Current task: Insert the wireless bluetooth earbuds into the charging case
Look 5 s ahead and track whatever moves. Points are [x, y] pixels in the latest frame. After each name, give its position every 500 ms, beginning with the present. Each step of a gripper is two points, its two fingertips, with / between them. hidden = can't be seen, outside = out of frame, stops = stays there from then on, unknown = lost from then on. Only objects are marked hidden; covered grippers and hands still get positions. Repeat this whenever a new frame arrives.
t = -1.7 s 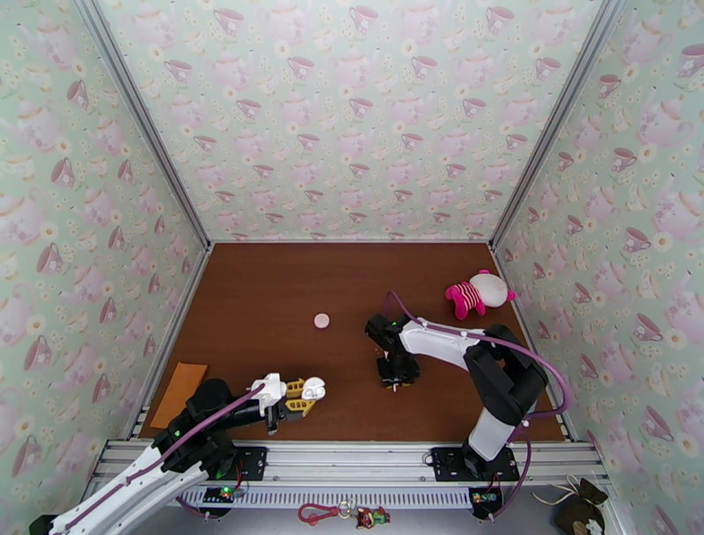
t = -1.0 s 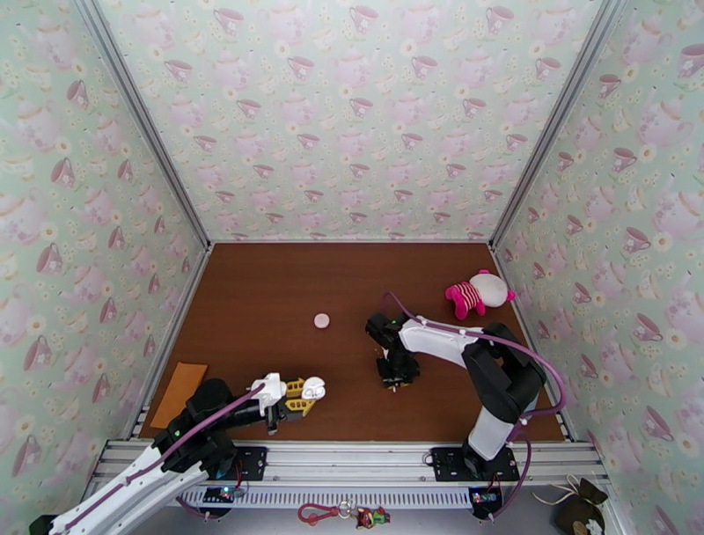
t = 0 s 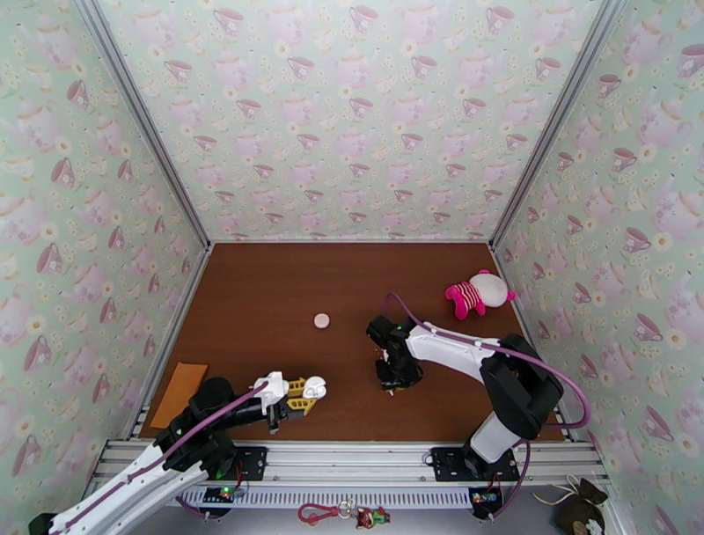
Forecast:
white charging case: [315, 388] [315, 388] [317, 382] [315, 371] [313, 363] stops
white earbud: [392, 392] hidden hidden hidden hidden [308, 367] stops
left gripper: [311, 382]/[317, 400] [312, 382]/[318, 400] [314, 377]/[320, 394] [313, 367]/[319, 383] [311, 360]/[318, 375] stops
right gripper: [389, 390]/[395, 389] [379, 378]/[384, 376] [356, 364]/[359, 360] [333, 363]/[336, 357] [317, 364]/[318, 358] [312, 367]/[313, 361] stops

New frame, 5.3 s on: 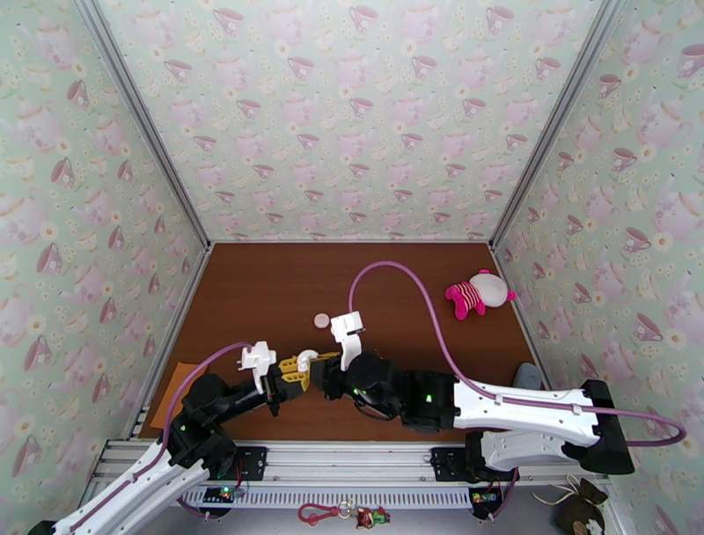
white charging case: [308, 361] [308, 361] [308, 361] [309, 361] [313, 366] [316, 371] [317, 376] [324, 372] [354, 350] [369, 342] [380, 336]
left gripper: [306, 359]/[312, 373] [306, 359]/[312, 373] [306, 359]/[312, 373] [307, 358]/[314, 373] [312, 362]/[318, 378] [315, 365]/[319, 380] [315, 368]/[320, 382] [323, 363]/[328, 376] [350, 344]/[357, 354] [365, 338]/[372, 346] [376, 331]/[383, 339]
right gripper: [309, 367]/[311, 360] [308, 368]/[310, 361] [306, 368]/[308, 361] [308, 364]/[322, 352] [305, 371]/[335, 349] [298, 389]/[326, 362] [304, 391]/[328, 362] [334, 365]/[364, 345] [395, 351]/[427, 343] [398, 361]/[427, 354] [393, 365]/[421, 359]

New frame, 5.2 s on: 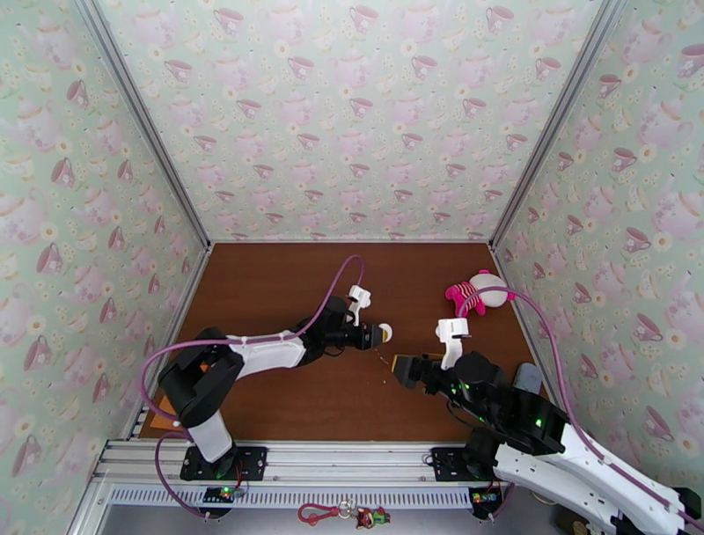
left gripper: [381, 327]/[387, 335] [375, 321]/[383, 327] [372, 323]/[379, 331] [370, 320]/[381, 330] [367, 316]/[384, 328] [366, 313]/[384, 326] [366, 295]/[387, 308] [354, 262]/[381, 271] [299, 276]/[331, 279] [236, 310]/[278, 304] [215, 317]/[261, 308]
right gripper: [394, 362]/[422, 358] [400, 364]/[429, 360] [400, 363]/[429, 359] [400, 363]/[429, 359] [400, 363]/[429, 359] [400, 363]/[429, 359] [400, 363]/[429, 359] [408, 357]/[438, 356] [420, 338]/[456, 347] [444, 311]/[488, 329] [458, 299]/[506, 322]

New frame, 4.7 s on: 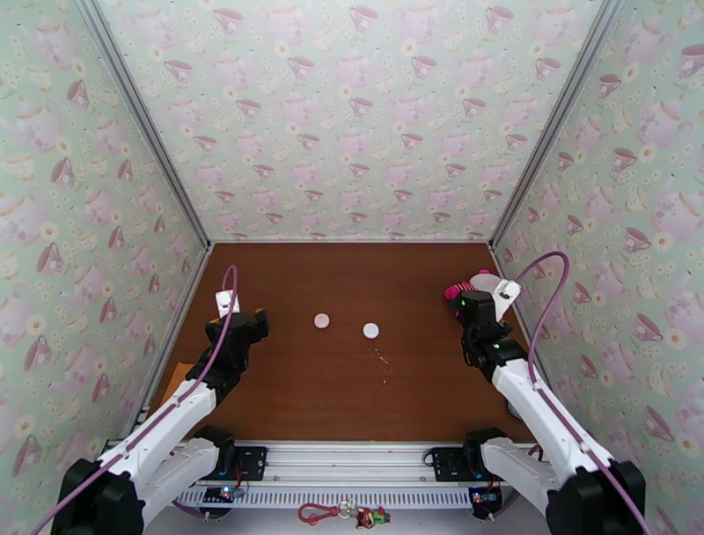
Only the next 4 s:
left gripper: [216, 320]/[262, 310] [215, 315]/[260, 307] [219, 308]/[263, 302] stops
right gripper: [456, 299]/[505, 321] [458, 299]/[507, 322] [459, 301]/[508, 323] [446, 301]/[493, 315] [436, 299]/[482, 306] stops

